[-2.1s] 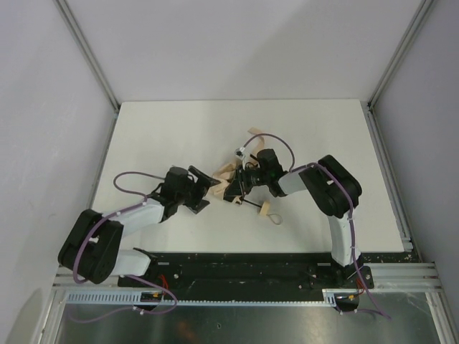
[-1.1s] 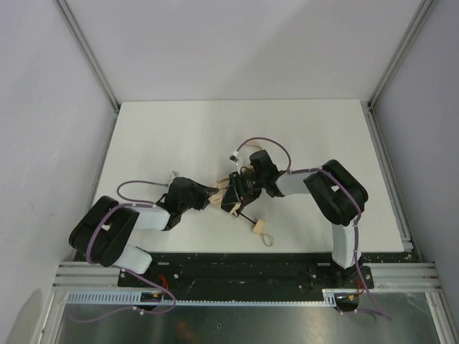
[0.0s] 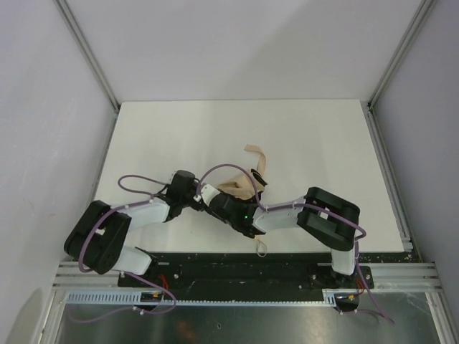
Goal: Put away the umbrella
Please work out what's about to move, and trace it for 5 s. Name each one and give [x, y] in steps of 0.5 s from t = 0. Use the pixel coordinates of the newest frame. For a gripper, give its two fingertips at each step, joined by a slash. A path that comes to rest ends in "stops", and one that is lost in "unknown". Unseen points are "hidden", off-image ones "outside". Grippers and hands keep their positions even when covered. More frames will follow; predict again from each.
robot's left gripper: [214, 200]/[217, 195] [201, 202]/[211, 183] [207, 207]/[216, 189] [222, 206]/[230, 190] [223, 199]/[225, 194] [224, 198]/[226, 193] [222, 199]/[224, 193] [208, 204]/[215, 188] [206, 206]/[214, 188] [216, 199]/[223, 184] [217, 194]/[219, 189]
robot's right gripper: [221, 208]/[226, 201] [221, 208]/[225, 203] [222, 208]/[224, 206] [221, 206]/[223, 205] [220, 204]/[225, 201] [220, 210]/[234, 195] [224, 204]/[232, 195] [220, 201]/[222, 198] stops

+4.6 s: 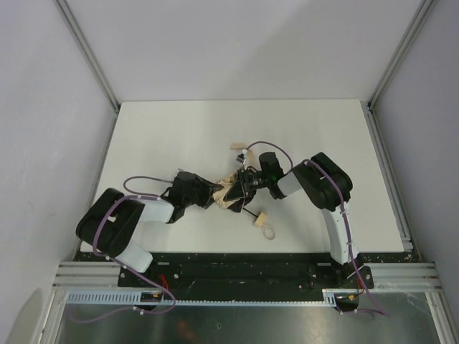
robot's left gripper: [218, 196]/[222, 187] [216, 196]/[219, 191] [216, 199]/[218, 194] [216, 200]/[218, 194] [206, 203]/[215, 184] [208, 205]/[218, 187] [225, 198]/[234, 181] [226, 195]/[229, 191] [224, 200]/[226, 194] [223, 200]/[225, 195] [209, 204]/[218, 185]
robot's right gripper: [224, 200]/[225, 200] [221, 201]/[230, 197] [217, 209]/[229, 191] [223, 204]/[226, 199] [223, 201]/[227, 196] [227, 201]/[229, 200] [227, 201]/[229, 201] [226, 203]/[230, 202] [223, 213]/[238, 196] [224, 205]/[233, 196] [223, 198]/[228, 193]

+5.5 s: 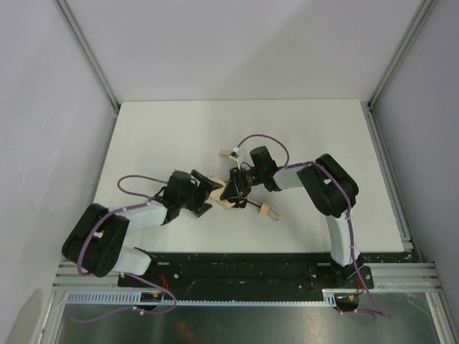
beige and black folding umbrella: [236, 195] [236, 198] [233, 203] [233, 205] [233, 204] [233, 201] [232, 202] [231, 204] [231, 205] [233, 198] [233, 197]
robot's left gripper: [211, 204]/[221, 186] [219, 195]/[222, 189] [216, 197]/[218, 193] [216, 199]/[218, 194] [216, 198]/[219, 193] [210, 206]/[220, 187] [216, 201]/[221, 189] [217, 196]/[217, 196] [219, 196]/[219, 196] [218, 197]/[223, 185] [220, 197]/[226, 186]
robot's right gripper: [222, 199]/[225, 198] [223, 203]/[226, 202] [222, 204]/[233, 199] [215, 212]/[229, 196] [226, 203]/[228, 200] [221, 202]/[224, 198] [223, 205]/[225, 203] [219, 207]/[231, 197] [221, 207]/[231, 194] [224, 197]/[228, 193] [223, 198]/[226, 196]

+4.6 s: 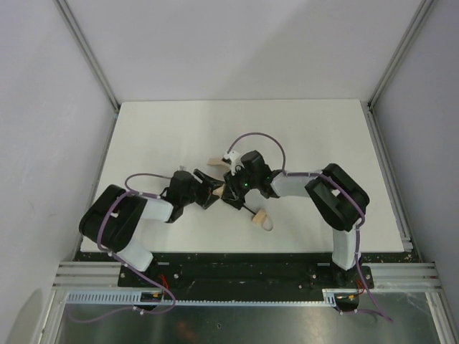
robot's left gripper: [218, 197]/[225, 184] [221, 196]/[225, 189] [221, 197]/[224, 191] [221, 197]/[224, 191] [220, 198]/[223, 192] [215, 197]/[220, 188] [209, 198]/[219, 186] [214, 194]/[219, 187] [215, 194]/[220, 189] [215, 194]/[219, 188] [206, 192]/[216, 183]
robot's right gripper: [223, 196]/[227, 193] [224, 198]/[227, 196] [222, 203]/[232, 196] [220, 209]/[233, 190] [223, 199]/[227, 193] [221, 195]/[222, 193] [220, 194]/[222, 192] [221, 192]/[223, 191] [221, 206]/[233, 194] [224, 199]/[228, 195] [231, 198]/[235, 195]

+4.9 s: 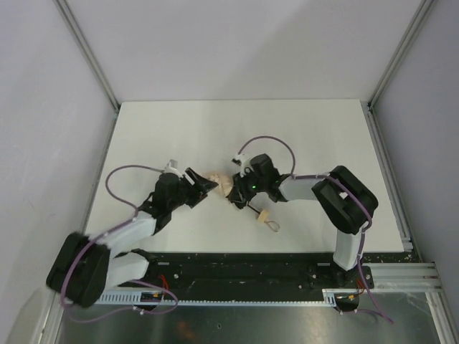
beige and black folding umbrella: [233, 193] [237, 198] [237, 189] [239, 192] [243, 179] [267, 139] [243, 176] [228, 199] [230, 201] [233, 205] [234, 205]
robot's left gripper: [207, 193]/[216, 184] [193, 189]/[202, 182] [199, 197]/[207, 193] [207, 194]/[218, 189] [215, 193]/[223, 185] [211, 191]/[220, 185] [196, 210]/[206, 198] [196, 223]/[207, 204] [203, 207]/[214, 188] [215, 207]/[225, 189] [216, 207]/[225, 190]
robot's right gripper: [230, 198]/[234, 195] [235, 203]/[237, 202] [234, 194]/[236, 193] [237, 199]/[239, 198] [240, 186]/[243, 184] [269, 136]/[275, 132] [240, 200]/[243, 194] [222, 203]/[225, 198] [224, 207]/[226, 203] [229, 212]/[231, 209] [230, 211]/[233, 209]

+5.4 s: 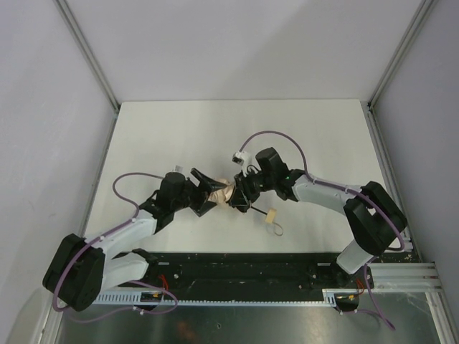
beige and black folding umbrella: [235, 197] [233, 201] [233, 201] [233, 195] [231, 183] [228, 162] [230, 156] [232, 156] [232, 183] [231, 207] [229, 221]
robot's left gripper: [216, 203]/[225, 186] [219, 198]/[228, 183] [224, 189]/[227, 184] [222, 182]/[225, 177] [220, 167]/[221, 164] [216, 141]/[215, 139] [219, 138]/[218, 135] [221, 138]/[219, 136] [222, 167]/[221, 163] [220, 191]/[223, 186] [220, 206]/[224, 199]
robot's right gripper: [230, 202]/[233, 199] [225, 207]/[228, 203] [228, 205]/[230, 201] [231, 197]/[243, 190] [266, 162]/[280, 171] [241, 188]/[247, 205] [217, 194]/[217, 212] [216, 193]/[215, 200] [241, 170]/[241, 170] [239, 177]/[239, 177] [219, 208]/[219, 208]

